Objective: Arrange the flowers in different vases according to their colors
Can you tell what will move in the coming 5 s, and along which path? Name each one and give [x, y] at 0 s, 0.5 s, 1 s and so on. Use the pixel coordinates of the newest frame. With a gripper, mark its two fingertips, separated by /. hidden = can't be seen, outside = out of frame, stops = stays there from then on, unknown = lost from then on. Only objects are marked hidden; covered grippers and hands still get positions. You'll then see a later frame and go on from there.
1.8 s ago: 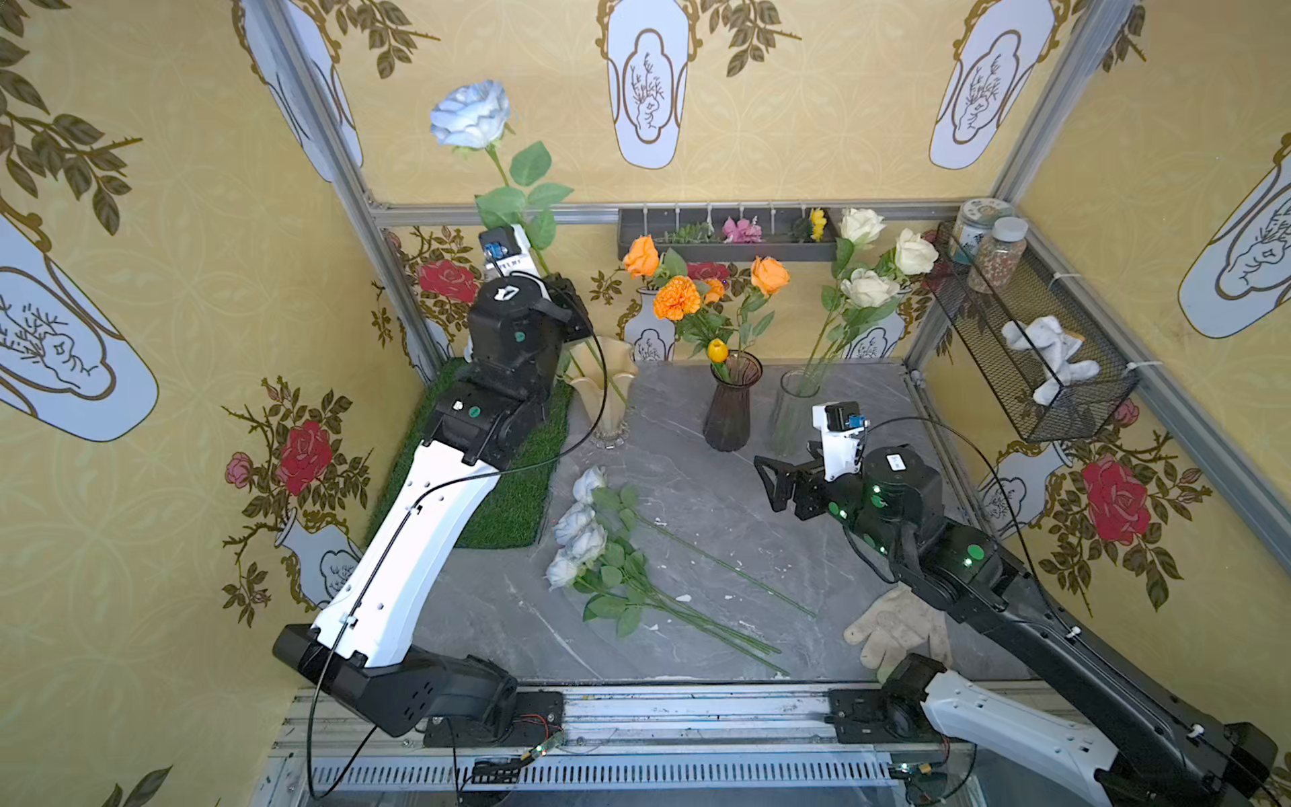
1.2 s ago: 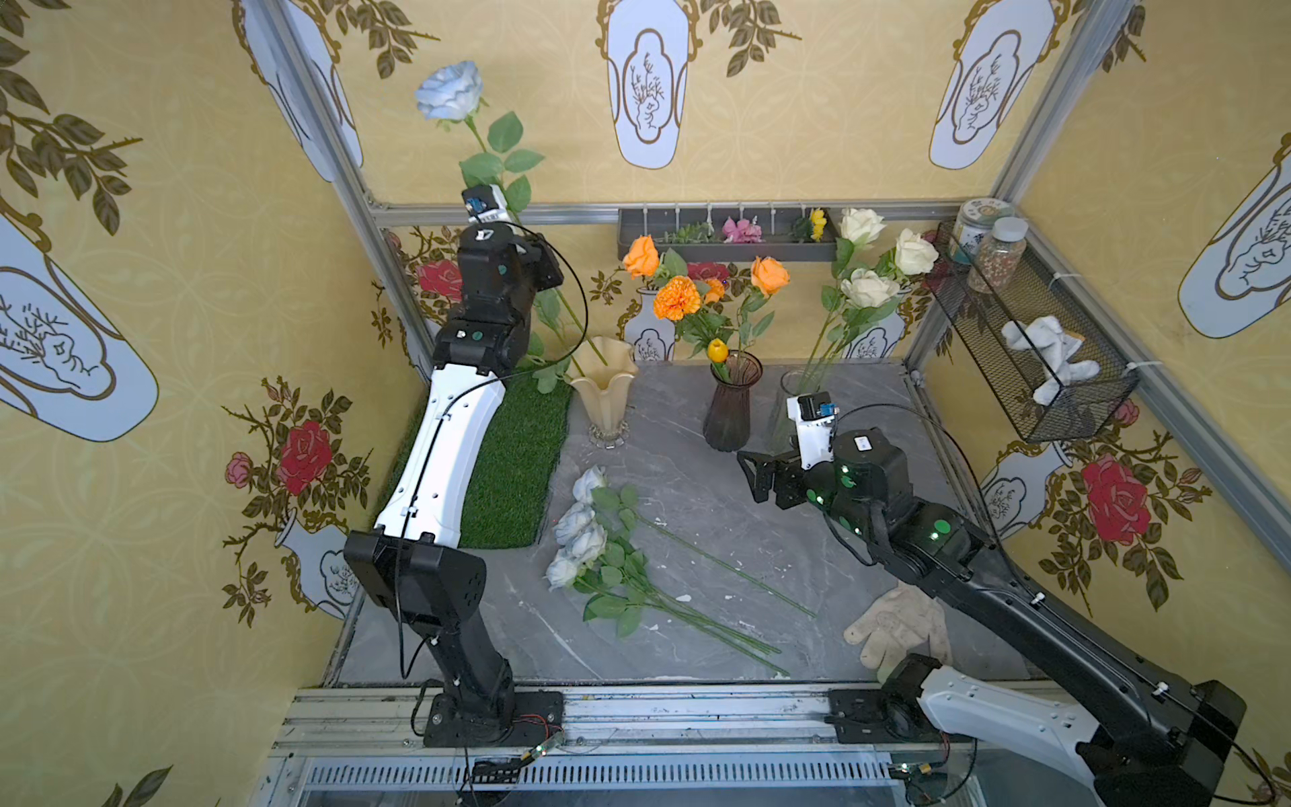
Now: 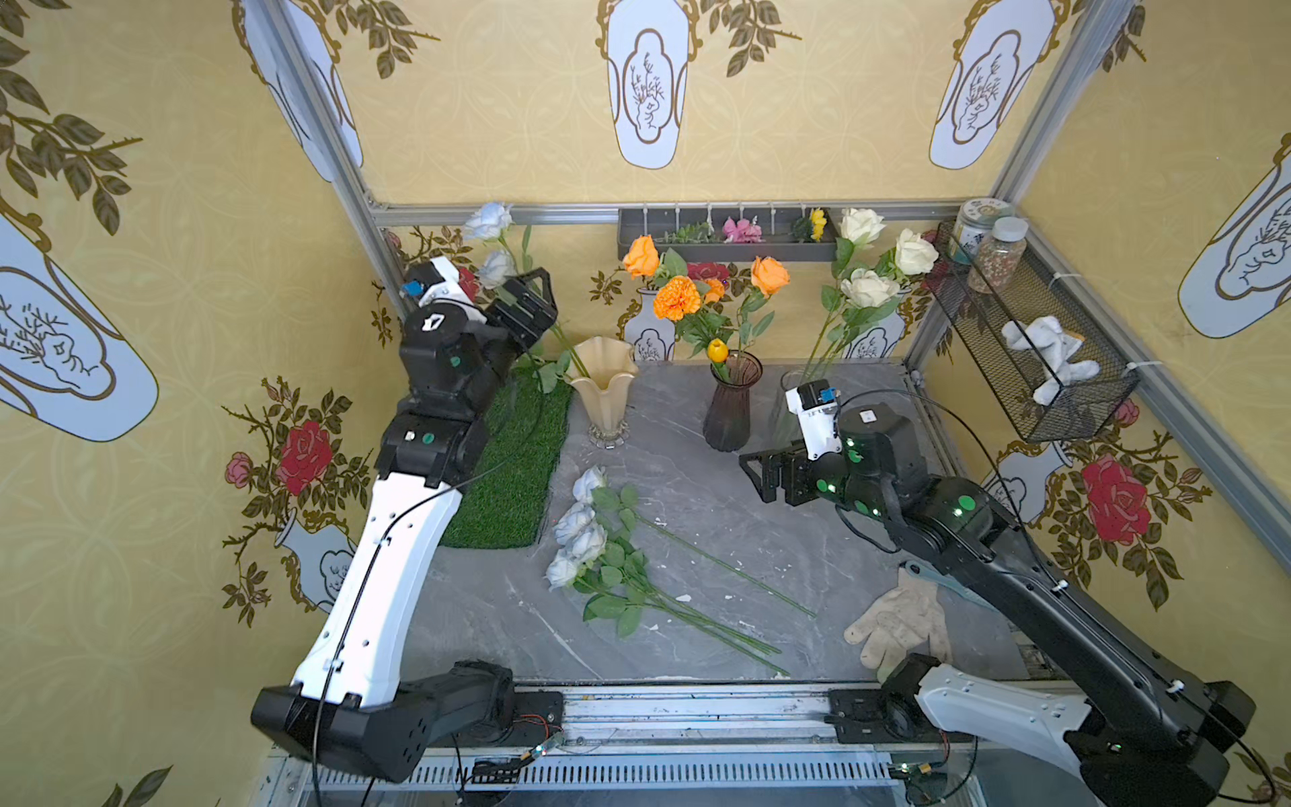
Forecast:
pale blue rose: [682, 539] [682, 539] [682, 539] [683, 539] [697, 541] [704, 527] [708, 509] [711, 510] [708, 508] [646, 391] [580, 265]
robot's left gripper: [511, 311]/[547, 275] [500, 462]/[526, 428] [596, 539]/[618, 513] [599, 522]/[620, 500] [595, 521]/[616, 499] [607, 517]/[630, 495] [671, 523]/[704, 512] [694, 500]/[714, 494] [709, 497]/[721, 494] [707, 480]/[709, 480] [583, 333]/[585, 332]
robot's right gripper: [742, 460]/[789, 445] [712, 543]/[738, 535] [683, 554]/[693, 547] [686, 549]/[697, 539] [694, 547]/[695, 546] [707, 525]/[708, 524] [717, 515]/[718, 514] [719, 518]/[719, 518] [720, 520]/[720, 520] [715, 522]/[747, 498] [758, 478]/[803, 459]

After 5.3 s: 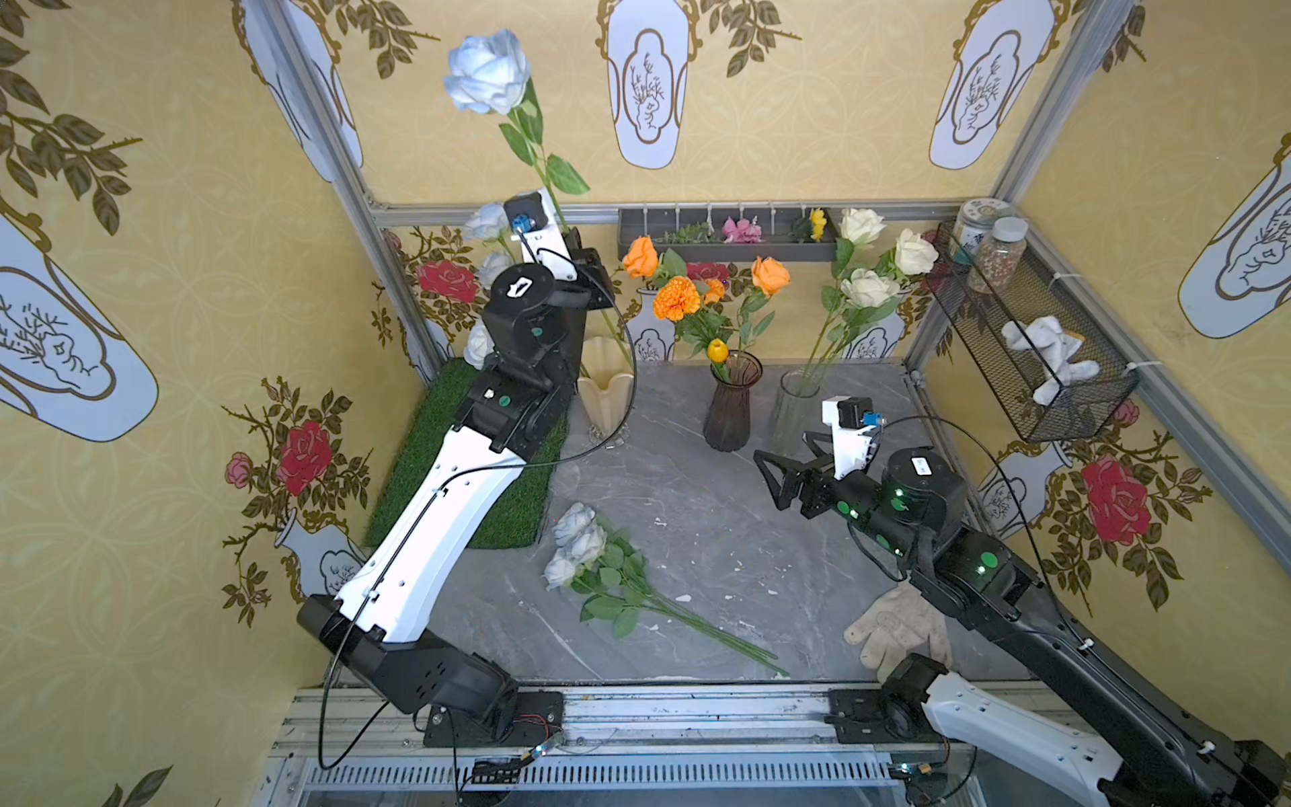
pale blue rose: [537, 182] [522, 204] [561, 299] [534, 300] stops
pale blue rose: [662, 591] [662, 591] [662, 591] [662, 591] [662, 591] [662, 591] [675, 584] [682, 557] [686, 531] stops
pale blue rose: [654, 607] [654, 607] [654, 607] [654, 607] [654, 607] [654, 607] [662, 592] [656, 581] stops
robot's left gripper: [574, 235]/[576, 234] [536, 229]/[538, 229] [545, 275]/[591, 263] [564, 289]/[611, 268] [581, 373]/[625, 353] [603, 517]/[646, 503] [587, 529]/[623, 513] [590, 527]/[627, 510] [610, 525]/[644, 513] [673, 516]/[693, 510] [700, 513]/[708, 510]
robot's right gripper: [757, 454]/[802, 436] [743, 445]/[788, 427] [737, 439]/[782, 421] [754, 438]/[801, 424] [725, 500]/[769, 487] [675, 623]/[704, 598] [676, 619]/[684, 611] [685, 568]/[686, 567] [686, 542]/[688, 541] [694, 538]/[695, 537] [702, 539]/[703, 539]

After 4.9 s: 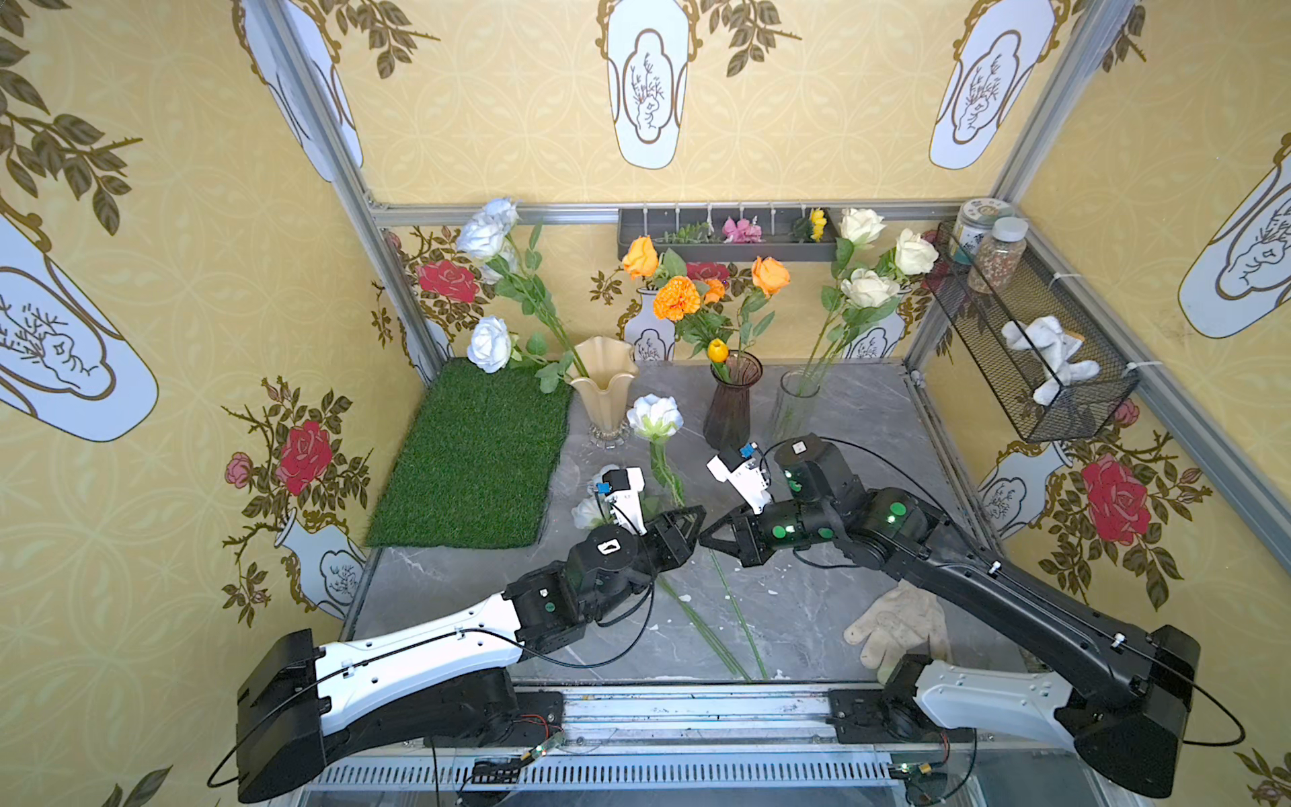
pale blue rose: [694, 527] [667, 511] [575, 338] [549, 264] [564, 261] [579, 258] [592, 300] stops
robot's left gripper: [696, 514]/[706, 509] [693, 506]/[695, 505] [567, 352]/[569, 351] [591, 225]/[594, 225] [580, 229]/[582, 229] [595, 270]/[609, 267] [577, 268]/[628, 250] [616, 370]/[670, 355] [621, 520]/[670, 510] [579, 547]/[608, 526] [578, 547]/[604, 526]
robot's right gripper: [701, 539]/[702, 538] [697, 541]/[719, 526] [732, 488]/[773, 472] [741, 451]/[788, 438] [733, 448]/[781, 433] [744, 447]/[791, 432] [754, 444]/[802, 427] [734, 496]/[780, 484] [695, 592]/[718, 582] [670, 601]/[683, 593] [669, 593]/[670, 592]

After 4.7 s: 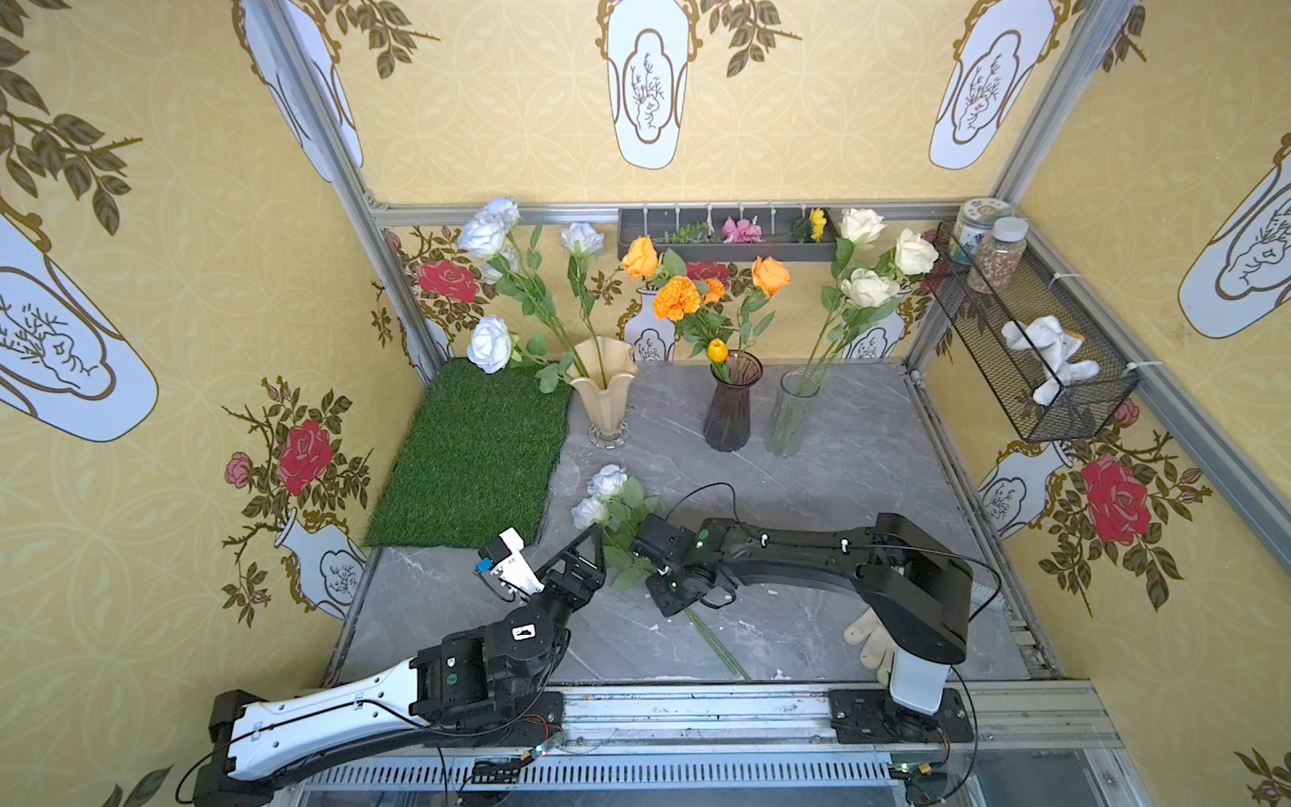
pale blue rose: [652, 579] [663, 560] [674, 541] [686, 523] [688, 521] [690, 520] [678, 492] [612, 362] [559, 252] [553, 217] [568, 264]
robot's left gripper: [576, 548]/[603, 527] [578, 547]/[603, 526] [605, 536]/[640, 522] [661, 530]/[695, 526] [682, 515]/[699, 510] [706, 518]/[715, 515] [705, 517]/[707, 516] [625, 423]/[627, 422] [592, 277]/[595, 276] [573, 238]/[575, 238] [572, 274]/[588, 271]
robot's right gripper: [665, 597]/[673, 592] [670, 589]/[672, 588] [673, 561]/[674, 560] [702, 538]/[703, 537] [708, 536]/[709, 536] [707, 539]/[708, 539] [703, 543]/[709, 538] [712, 525]/[745, 502] [708, 514]/[744, 493] [715, 499]/[755, 479] [718, 495]/[759, 474]

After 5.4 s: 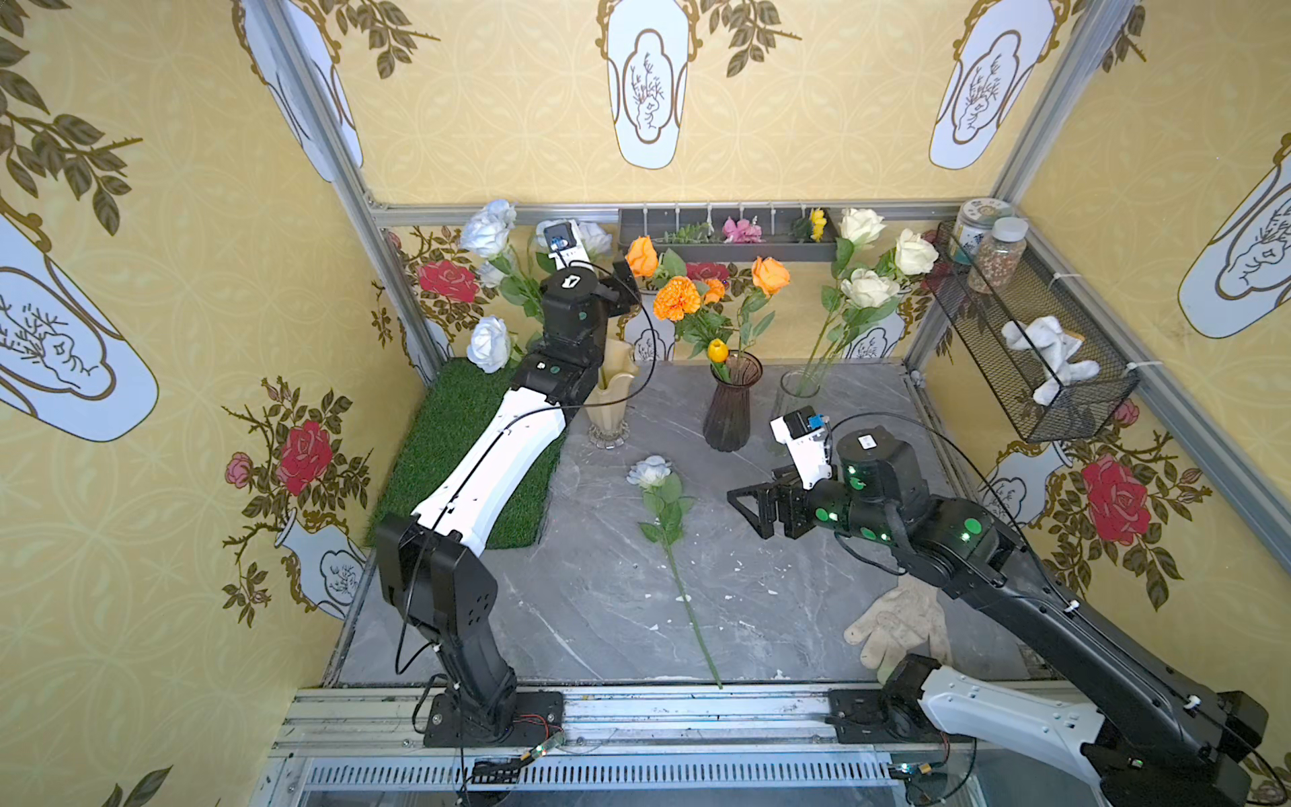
pale blue rose: [674, 557] [674, 557] [674, 557] [674, 557] [676, 557] [679, 540] [689, 529] stops
robot's left gripper: [575, 270]/[623, 257] [593, 358]/[648, 345] [616, 505]/[657, 487] [599, 521]/[630, 499] [595, 519]/[626, 497] [630, 516]/[662, 499] [685, 529]/[708, 523] [713, 532]/[718, 531] [695, 532]/[711, 527] stops
robot's right gripper: [730, 495]/[771, 474] [728, 530]/[773, 525] [691, 573]/[719, 567] [674, 584]/[689, 580] [682, 586]/[684, 585] [690, 566]/[691, 566] [699, 558]/[700, 558] stops

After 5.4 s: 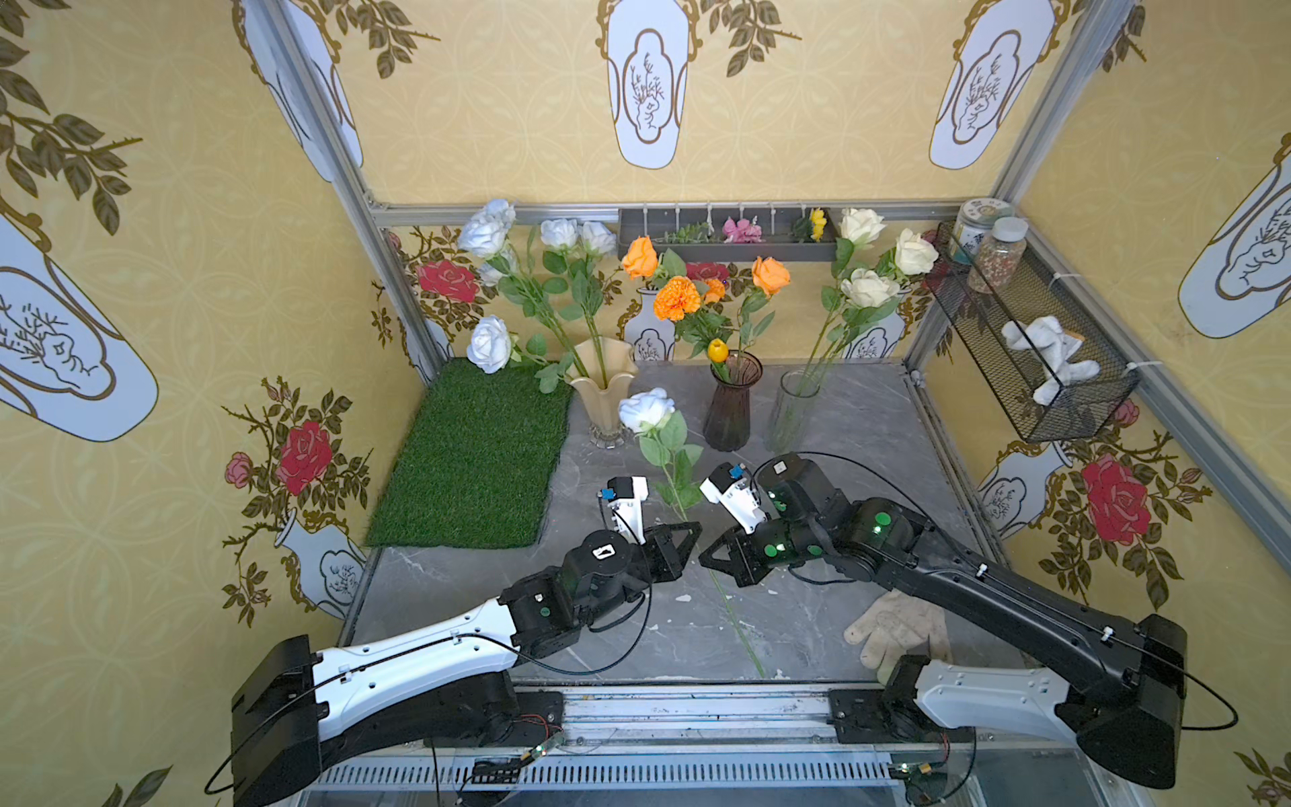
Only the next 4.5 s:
pale blue rose: [690, 521] [600, 393] [567, 250] [570, 243] [587, 290] [594, 304] stops
robot's left gripper: [700, 525]/[701, 525] [639, 436]/[641, 435] [590, 267]/[593, 266] [566, 261]/[568, 260] [567, 285]/[606, 275] [593, 349]/[645, 336] [497, 499]/[548, 477] [462, 506]/[517, 482] [458, 487]/[508, 464] [468, 503]/[516, 484]
robot's right gripper: [703, 559]/[704, 558] [700, 538]/[736, 516] [705, 507]/[744, 486] [711, 488]/[749, 471] [718, 481]/[755, 466] [757, 479]/[802, 471] [850, 508]/[910, 522] [854, 515]/[911, 528] [841, 503]/[894, 510] [834, 494]/[886, 497]

